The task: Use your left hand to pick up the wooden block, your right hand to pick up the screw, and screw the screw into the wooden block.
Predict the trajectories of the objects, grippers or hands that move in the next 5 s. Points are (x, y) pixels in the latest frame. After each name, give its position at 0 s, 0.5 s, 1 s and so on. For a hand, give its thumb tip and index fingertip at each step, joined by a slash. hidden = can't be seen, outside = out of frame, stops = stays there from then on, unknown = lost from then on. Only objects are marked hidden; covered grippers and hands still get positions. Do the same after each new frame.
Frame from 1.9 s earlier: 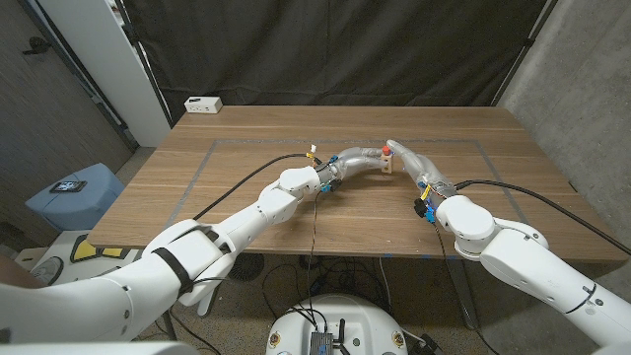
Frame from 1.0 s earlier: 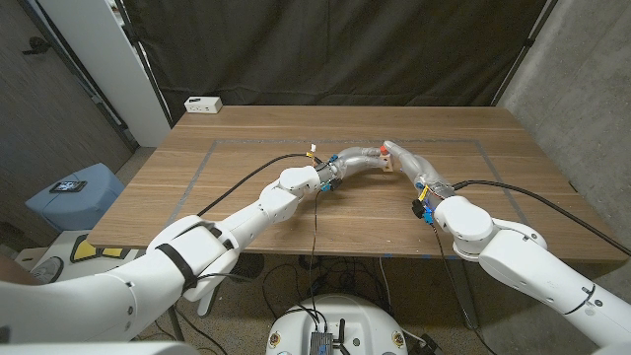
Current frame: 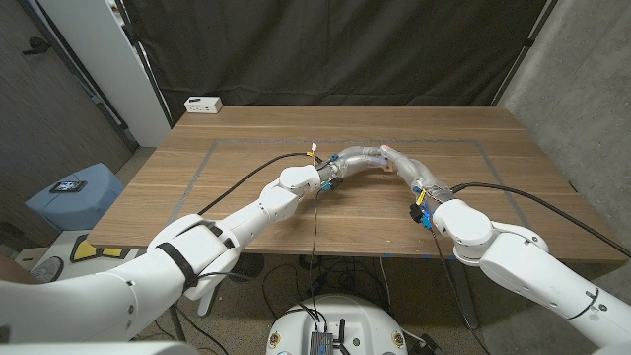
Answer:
right hand: (384, 154)/(382, 147) (387, 154)/(385, 147) (392, 154)/(390, 146) (398, 153)/(394, 145) (402, 153)/(397, 143) (401, 152)/(396, 141) stops

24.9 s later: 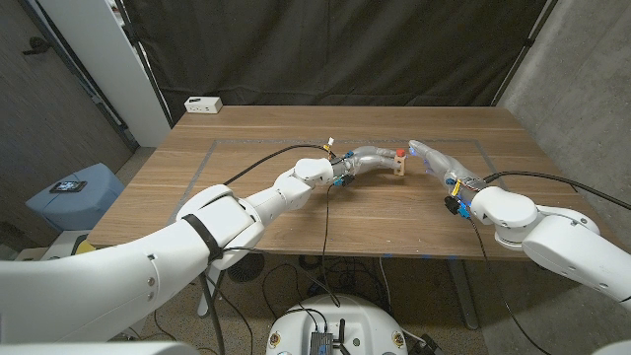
right hand: (413, 152)/(410, 143) (410, 152)/(407, 142) (408, 151)/(405, 142) (406, 151)/(403, 141) (405, 152)/(402, 142) (405, 153)/(402, 143) (404, 153)/(402, 144) (402, 154)/(400, 145) (399, 155)/(398, 146) (398, 155)/(397, 147) (403, 154)/(402, 145)

